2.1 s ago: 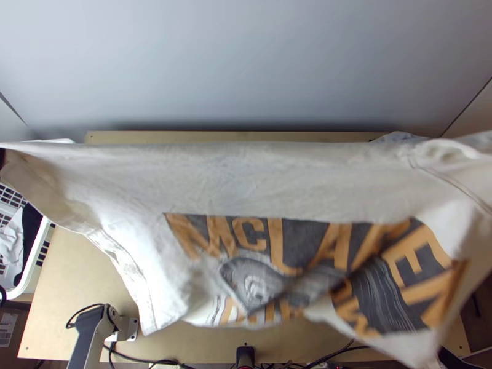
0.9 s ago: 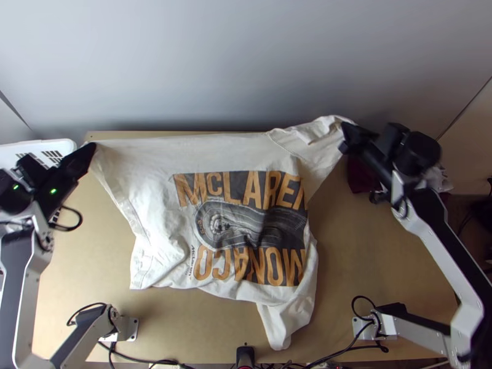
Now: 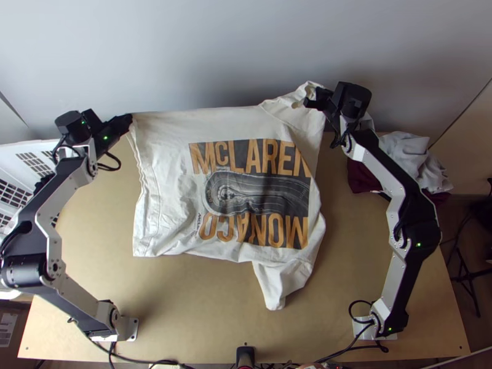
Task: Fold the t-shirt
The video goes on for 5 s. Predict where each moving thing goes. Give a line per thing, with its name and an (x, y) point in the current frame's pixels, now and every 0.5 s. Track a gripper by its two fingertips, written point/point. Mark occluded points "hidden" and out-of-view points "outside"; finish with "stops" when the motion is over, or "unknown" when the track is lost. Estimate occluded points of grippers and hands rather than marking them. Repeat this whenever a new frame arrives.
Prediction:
white McLaren print t-shirt: (229, 184) (231, 195) (232, 208) (233, 214) stops
robot's left gripper: (131, 115)/(131, 115) (140, 130)/(140, 130) (142, 155)/(142, 155) (143, 170)/(143, 170) (146, 190)/(146, 190) (136, 198)/(145, 193) (125, 208)/(141, 198) (134, 240)/(150, 238) (139, 252)/(155, 255) (139, 246)/(155, 249) (146, 234)/(148, 234)
robot's right gripper: (317, 87)/(318, 87) (311, 107)/(312, 107) (310, 148)/(311, 148) (305, 181)/(306, 181) (305, 206)/(306, 206) (299, 207)/(314, 204) (305, 227)/(331, 221) (299, 264)/(322, 253) (295, 286)/(314, 270) (290, 303)/(305, 284) (287, 279)/(290, 276)

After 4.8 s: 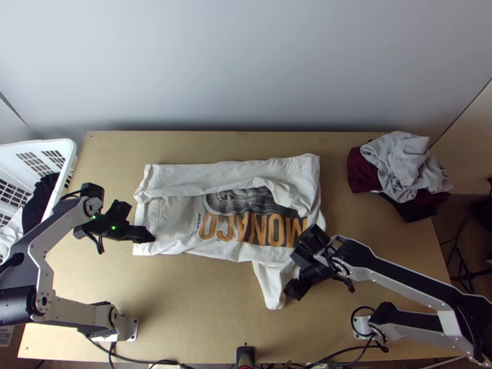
white McLaren print t-shirt: (234, 214) (233, 213) (231, 206) (233, 190) (234, 185) stops
robot's left gripper: (141, 239)/(154, 241) (148, 236)/(148, 236) (145, 217)/(145, 217) (139, 184)/(139, 184) (144, 173)/(144, 173) (157, 178)/(157, 178) (151, 180)/(156, 175) (138, 183)/(151, 169) (133, 189)/(146, 177) (148, 188)/(159, 175) (162, 180)/(163, 179)
robot's right gripper: (285, 295)/(299, 280) (285, 271)/(285, 271) (283, 234)/(283, 234) (296, 186)/(296, 186) (302, 164)/(302, 164) (296, 169)/(296, 169) (299, 167)/(301, 166) (302, 154)/(324, 150) (309, 158)/(334, 151) (307, 157)/(333, 151) (306, 159)/(331, 155)

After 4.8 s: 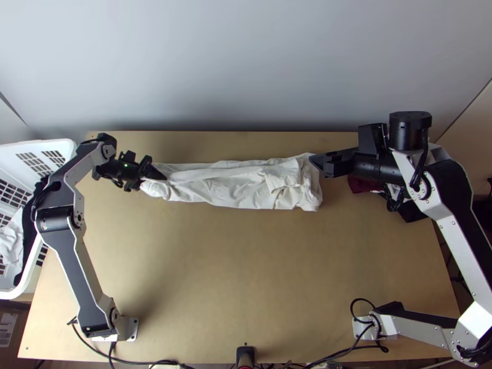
white McLaren print t-shirt: (238, 184) (235, 182) (235, 181) (245, 181) (254, 182) (258, 182) (265, 181) (268, 181) (270, 182) stops
robot's left gripper: (161, 183)/(165, 178) (151, 173)/(152, 172) (158, 170)/(159, 169) (189, 167)/(191, 167) (221, 169)/(223, 168) (242, 173)/(243, 173) (264, 170)/(265, 170) (281, 176)/(283, 176) (286, 173)/(307, 170) (299, 173)/(318, 165) (300, 188)/(317, 177)
robot's right gripper: (306, 158)/(331, 154) (306, 163)/(331, 159) (306, 174)/(331, 170) (313, 186)/(337, 182) (316, 191)/(340, 186) (321, 193)/(344, 189) (323, 198)/(346, 194) (323, 204)/(346, 201) (320, 210)/(343, 207) (317, 214)/(339, 212) (319, 218)/(341, 216)

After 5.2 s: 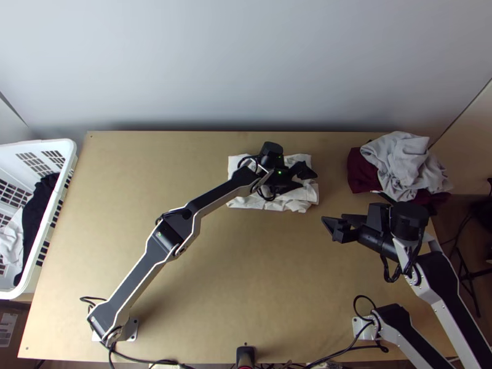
white McLaren print t-shirt: (273, 183) (271, 184) (270, 184) (270, 184) (270, 184) (270, 184) (264, 181) (257, 178) (271, 165) (314, 135) (377, 106)
robot's left gripper: (299, 189)/(315, 179) (296, 187)/(313, 178) (285, 161)/(306, 154) (231, 153)/(256, 150) (179, 150)/(204, 148) (144, 161)/(170, 157) (123, 170)/(149, 164) (114, 176)/(139, 170) (116, 181)/(141, 175) (120, 187)/(145, 180) (130, 192)/(154, 186)
robot's right gripper: (320, 218)/(341, 215) (320, 215)/(342, 213) (319, 213)/(341, 211) (310, 233)/(331, 232) (304, 219)/(322, 224) (295, 196)/(311, 205) (284, 185)/(300, 194) (278, 184)/(282, 185) (290, 161)/(294, 162) (326, 123)/(331, 124) (392, 85)/(397, 88)

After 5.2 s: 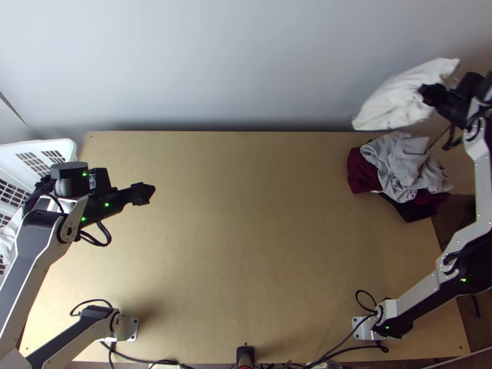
white McLaren print t-shirt: (405, 97) (409, 126) (414, 155) (418, 158) (421, 158) (423, 161) stops
robot's left gripper: (132, 194)/(155, 189) (132, 197)/(156, 193) (130, 202)/(154, 198) (130, 205)/(153, 201) (128, 206)/(152, 202) (124, 211)/(148, 207) (112, 215)/(137, 212) (105, 206)/(131, 206) (112, 218)/(137, 221) (118, 225)/(143, 228) (120, 228)/(143, 230)
robot's right gripper: (421, 86)/(427, 89) (443, 133)/(448, 136) (424, 172)/(429, 175) (421, 177)/(437, 186) (424, 170)/(450, 182) (384, 190)/(414, 194) (352, 199)/(382, 195) (342, 193)/(371, 186) (344, 212)/(374, 203) (349, 223)/(378, 215) (348, 229)/(376, 224)

